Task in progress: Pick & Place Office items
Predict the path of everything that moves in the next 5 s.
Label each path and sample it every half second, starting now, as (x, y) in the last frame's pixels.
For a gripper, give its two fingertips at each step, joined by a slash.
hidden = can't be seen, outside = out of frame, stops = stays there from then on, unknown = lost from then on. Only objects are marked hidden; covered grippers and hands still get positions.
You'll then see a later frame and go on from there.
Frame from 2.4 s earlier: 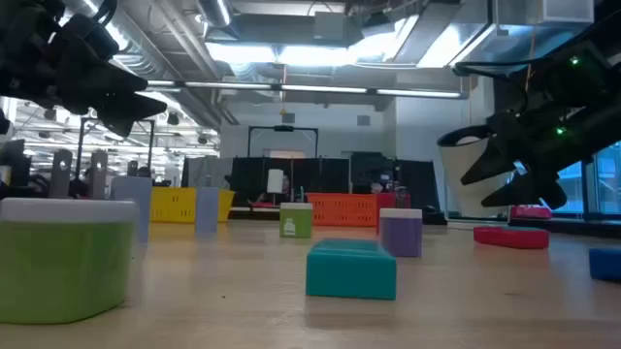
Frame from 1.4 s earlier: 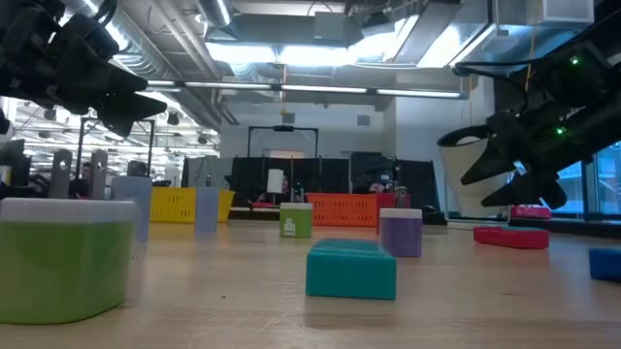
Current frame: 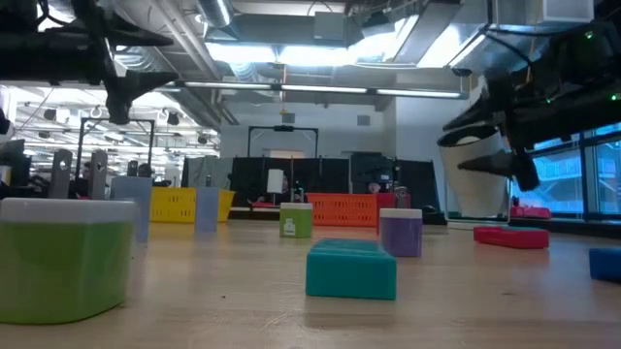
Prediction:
light blue container with metal tab: hidden hidden hidden hidden hidden hidden hidden hidden (1, 194) (19, 169) (201, 92)
robot's left gripper: (178, 76)/(175, 45) (170, 88)/(175, 62) (167, 93)/(173, 69) (177, 37)/(172, 6) (198, 36)/outside (15, 105)/outside outside outside outside (29, 163)/outside (194, 95)/(201, 96)
robot's right gripper: (442, 127)/(455, 163) (440, 95)/(444, 136) (440, 95)/(444, 137) (440, 101)/(446, 141) (440, 104)/(447, 144) (441, 119)/(451, 157) (441, 121)/(452, 160) (441, 124)/(452, 161) stops

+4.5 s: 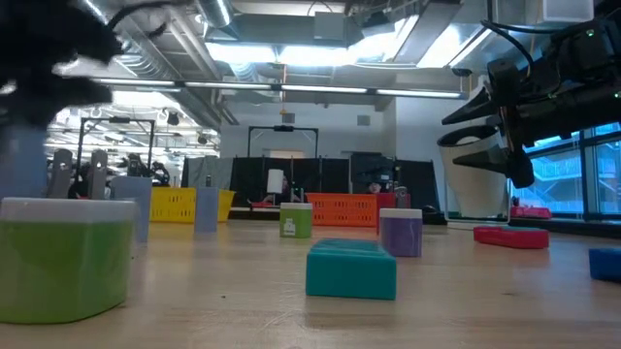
light blue container with metal tab: (19, 169) (201, 92) (175, 151) (175, 197) hidden hidden hidden hidden hidden hidden hidden
robot's left gripper: (29, 163)/outside (194, 95)/(201, 96) (168, 154)/(181, 154) (162, 191)/(173, 194) (160, 186)/(172, 191) (211, 148)/(220, 143) (193, 111)/(171, 93) (168, 115)/(131, 100) (148, 139)/(105, 132) (152, 163)/(84, 160) (153, 191)/(91, 189)

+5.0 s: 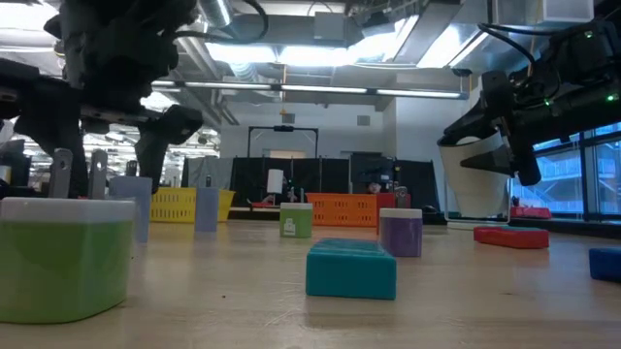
light blue container with metal tab: (130, 207) (145, 200) (196, 167) (219, 154) (210, 168) (200, 181) hidden hidden hidden hidden hidden
robot's left gripper: (153, 191)/(91, 189) (146, 203)/(117, 203) (193, 169)/(174, 169) (312, 70)/(311, 65) (277, 105)/(283, 103) (201, 179)/(210, 178) (188, 191)/(200, 190) (207, 148)/(219, 143) (213, 117)/(228, 101) (118, 84)/(138, 59) outside

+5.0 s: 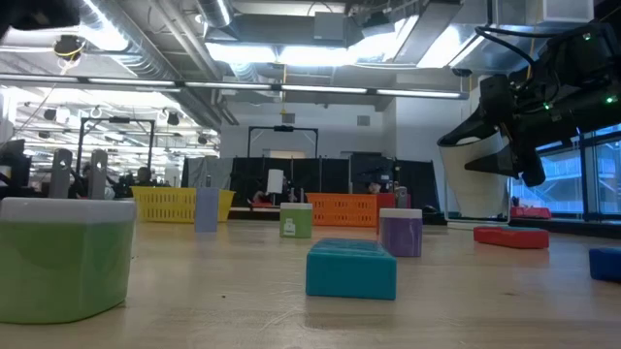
pale pink container: hidden hidden hidden hidden hidden hidden hidden hidden hidden (236, 79) (210, 152)
robot's left gripper: outside outside outside outside outside outside outside (42, 35)/(5, 27) outside (238, 45)/(248, 42) (205, 157)/(215, 157)

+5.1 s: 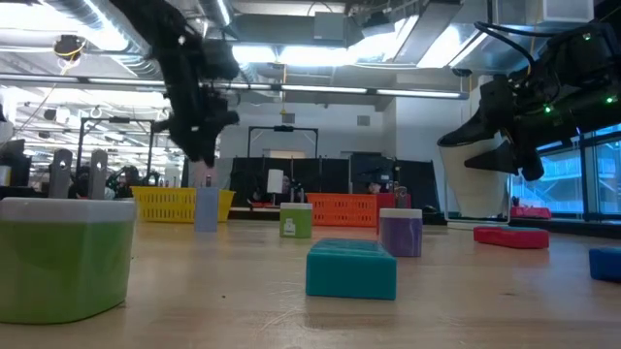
pale pink container: (204, 171) (183, 182) hidden hidden hidden hidden hidden hidden hidden hidden hidden
robot's left gripper: (201, 166)/(210, 166) (182, 177)/(187, 177) (180, 179)/(180, 181) (171, 191)/(171, 194) (177, 175)/(180, 178) (233, 145)/(244, 138) (241, 135)/(262, 129) (233, 121)/(257, 117) (192, 152)/(225, 152) (189, 189)/(221, 192) (196, 201)/(227, 204)

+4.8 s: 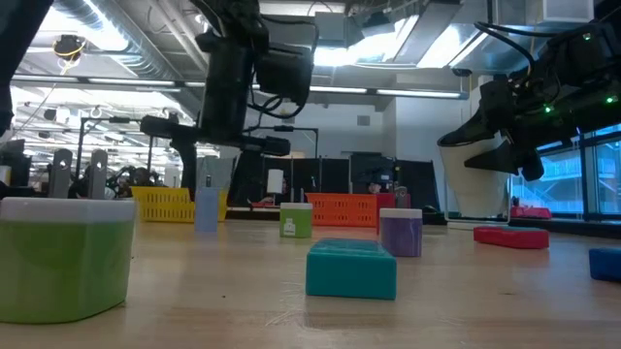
light blue container with metal tab: (207, 207) (208, 207) (234, 180) (251, 154) (246, 145) (232, 161) (217, 177) hidden hidden hidden hidden
robot's left gripper: (193, 201)/(225, 204) (196, 208)/(223, 211) (212, 210)/(230, 210) (250, 153)/(266, 152) (235, 140)/(249, 141) (212, 176)/(225, 178) (210, 187)/(223, 189) (204, 188)/(223, 190) (218, 174)/(246, 173) (257, 142)/(281, 133) (298, 121)/(318, 108)

